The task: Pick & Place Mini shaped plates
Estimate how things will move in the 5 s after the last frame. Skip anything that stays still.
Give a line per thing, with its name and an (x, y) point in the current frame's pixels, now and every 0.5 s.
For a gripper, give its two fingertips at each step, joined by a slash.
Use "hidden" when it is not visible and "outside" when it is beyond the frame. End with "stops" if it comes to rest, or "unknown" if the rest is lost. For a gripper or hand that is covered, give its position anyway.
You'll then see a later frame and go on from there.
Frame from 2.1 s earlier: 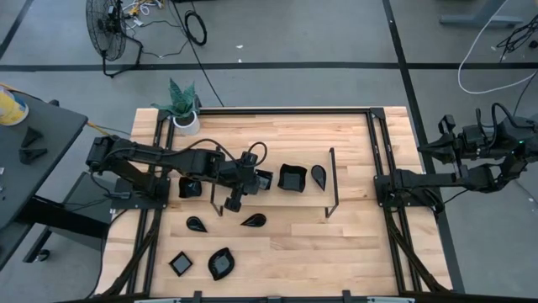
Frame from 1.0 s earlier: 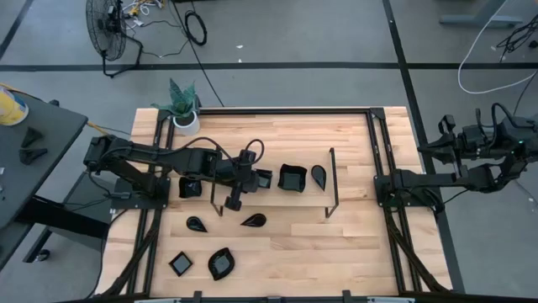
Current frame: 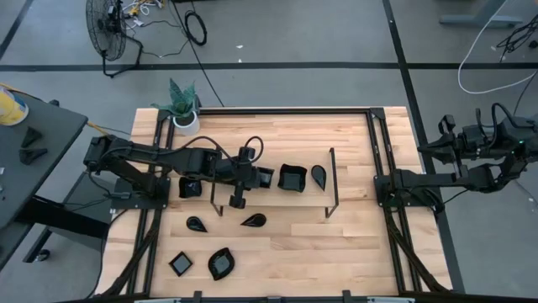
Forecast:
robot's left gripper: (263, 181)/(262, 182) (263, 179)/(262, 183) (252, 166)/(252, 172) (218, 147)/(220, 152) (196, 143)/(200, 147) (186, 143)/(194, 149) (180, 143)/(193, 152) (185, 152)/(197, 161) (185, 156)/(197, 163) (189, 159)/(200, 165) (193, 158)/(205, 165)

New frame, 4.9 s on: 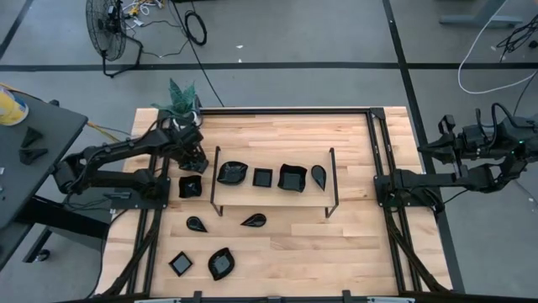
robot's left gripper: (193, 159)/(204, 165) (192, 155)/(204, 162) (193, 156)/(204, 163) (195, 159)/(206, 167) (198, 161)/(204, 166) (199, 162)/(204, 167) (200, 163)/(205, 167) (202, 165)/(203, 166) (203, 166)/(203, 167) (202, 163)/(202, 163) (198, 158)/(198, 158)

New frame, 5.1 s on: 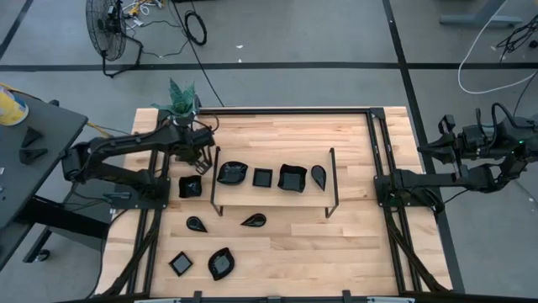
black leaf-shaped dish: (189, 152) (187, 148) hidden hidden (225, 167) (233, 172) stops
robot's left gripper: (197, 157)/(197, 157) (196, 151)/(196, 151) (204, 149)/(204, 149) (224, 161)/(224, 161) (238, 173)/(238, 173) (241, 176)/(241, 176) (238, 177)/(238, 177) (238, 177)/(238, 177) (236, 178)/(238, 181) (227, 176)/(230, 180) (211, 161)/(214, 165)

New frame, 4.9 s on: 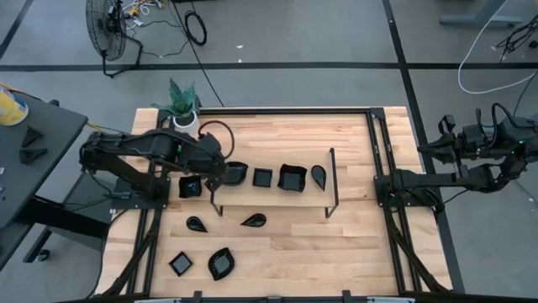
robot's left gripper: (211, 162)/(214, 166) (201, 159)/(208, 165) (182, 167)/(193, 176) (177, 169)/(185, 180) (180, 173)/(187, 183) (181, 172)/(189, 181) (181, 172)/(189, 180) (182, 172)/(192, 178) (192, 167)/(198, 176) (205, 171)/(208, 180) (204, 166)/(209, 173)

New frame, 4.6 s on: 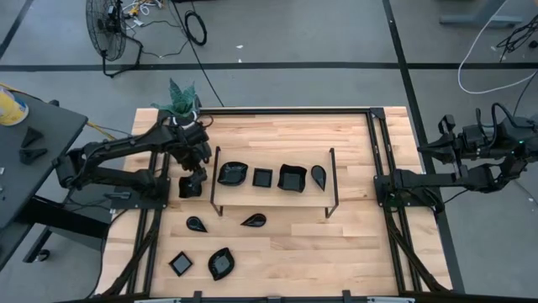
robot's left gripper: (205, 171)/(208, 179) (201, 163)/(206, 172) (192, 158)/(188, 171) (195, 167)/(191, 179) (196, 169)/(192, 180) (196, 172)/(193, 182) (196, 174)/(194, 180) (191, 170)/(189, 176) (191, 171)/(190, 178) (194, 174)/(193, 179) (194, 175)/(194, 179)

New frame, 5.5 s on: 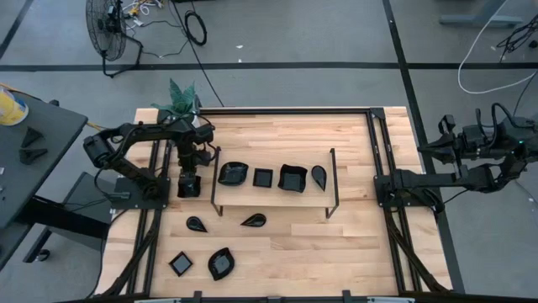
black wavy square bowl: (189, 186) (187, 182) (184, 173) (185, 161) (203, 148) (235, 146) (267, 149) (285, 165) (289, 173) (293, 174) (293, 175)
robot's left gripper: (194, 177)/(194, 177) (192, 172)/(192, 173) (186, 166)/(186, 166) (187, 150)/(187, 150) (198, 134)/(198, 134) (226, 139)/(226, 139) (256, 145)/(256, 145) (273, 162)/(274, 162) (278, 172)/(279, 172) (284, 174)/(284, 173) (284, 173)/(284, 173)

